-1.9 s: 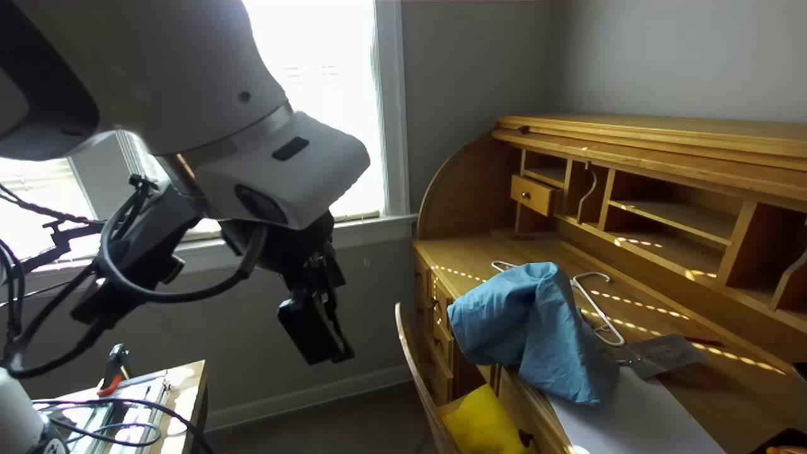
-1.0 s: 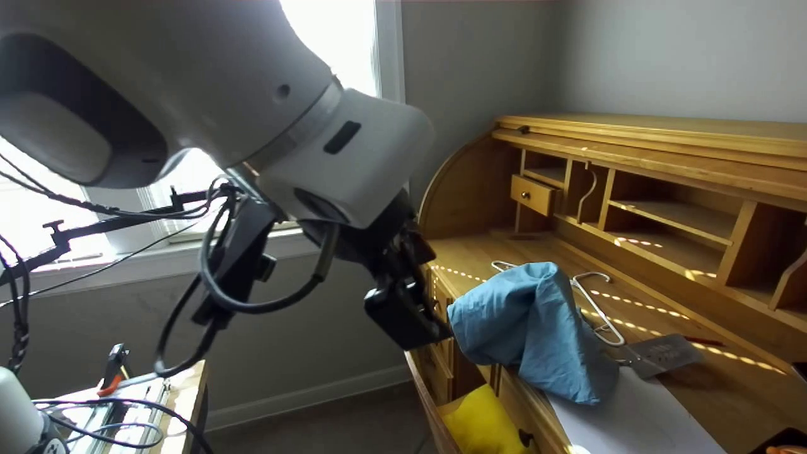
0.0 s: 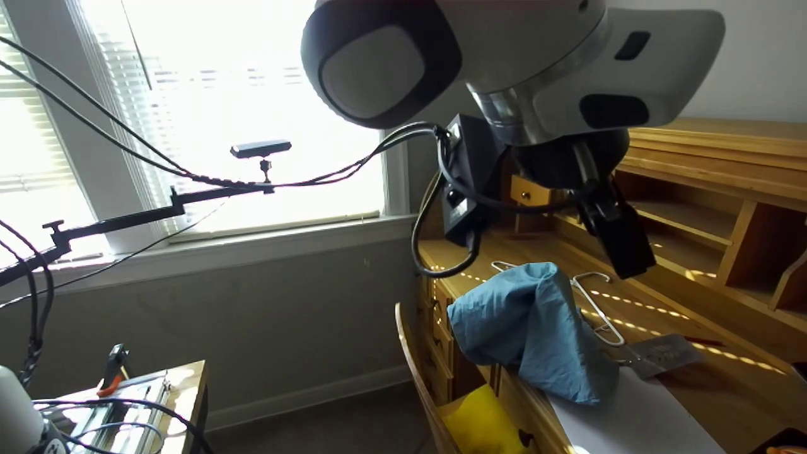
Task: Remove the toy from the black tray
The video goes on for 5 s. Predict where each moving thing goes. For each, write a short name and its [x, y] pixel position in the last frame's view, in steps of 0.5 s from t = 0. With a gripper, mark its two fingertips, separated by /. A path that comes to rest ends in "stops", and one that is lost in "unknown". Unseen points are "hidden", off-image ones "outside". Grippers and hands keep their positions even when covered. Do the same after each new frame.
gripper: [630, 271]/[594, 210] [640, 279]/[602, 217] [703, 328]/[652, 262] [795, 387]/[726, 313] [803, 392]/[732, 317] outside/[781, 389] outside/[767, 416] outside/[773, 424] outside/[754, 453] outside/[768, 453] outside

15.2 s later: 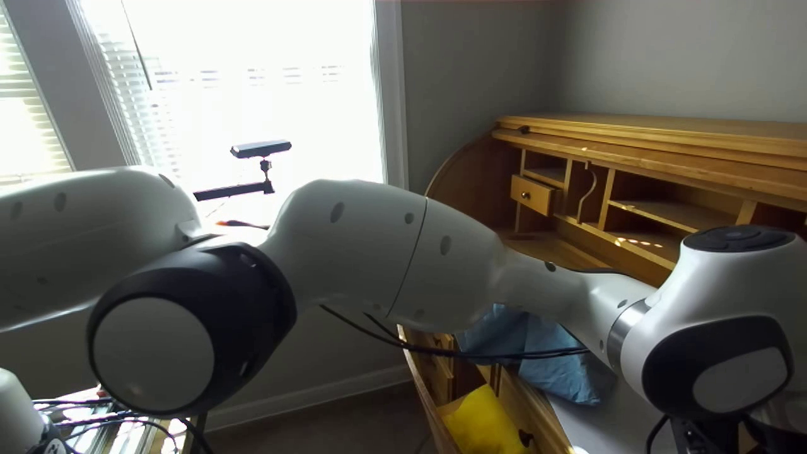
orange toy truck: hidden hidden [802, 440] [775, 390] [739, 393] [713, 414] [696, 420] [693, 421] stops
gripper: outside outside outside outside [761, 404]/[749, 392] [738, 424]/[725, 411] [718, 427]/[705, 415] [714, 416]/[701, 404] [739, 435]/[695, 395] [779, 428]/[702, 371] [763, 421]/[689, 365]

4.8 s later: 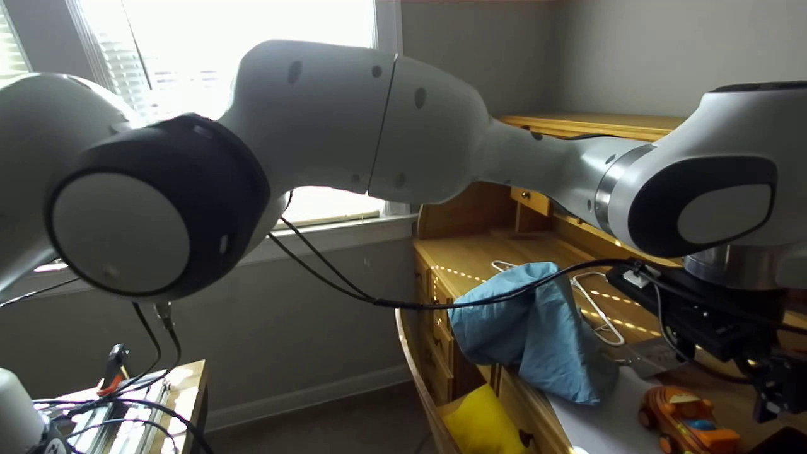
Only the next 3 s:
gripper: [762, 418]/[688, 363] [773, 427]/[698, 371] outside/[676, 418] outside/[664, 403] [712, 395]/[650, 348] [672, 387]/[614, 344] [637, 424]/[586, 374]

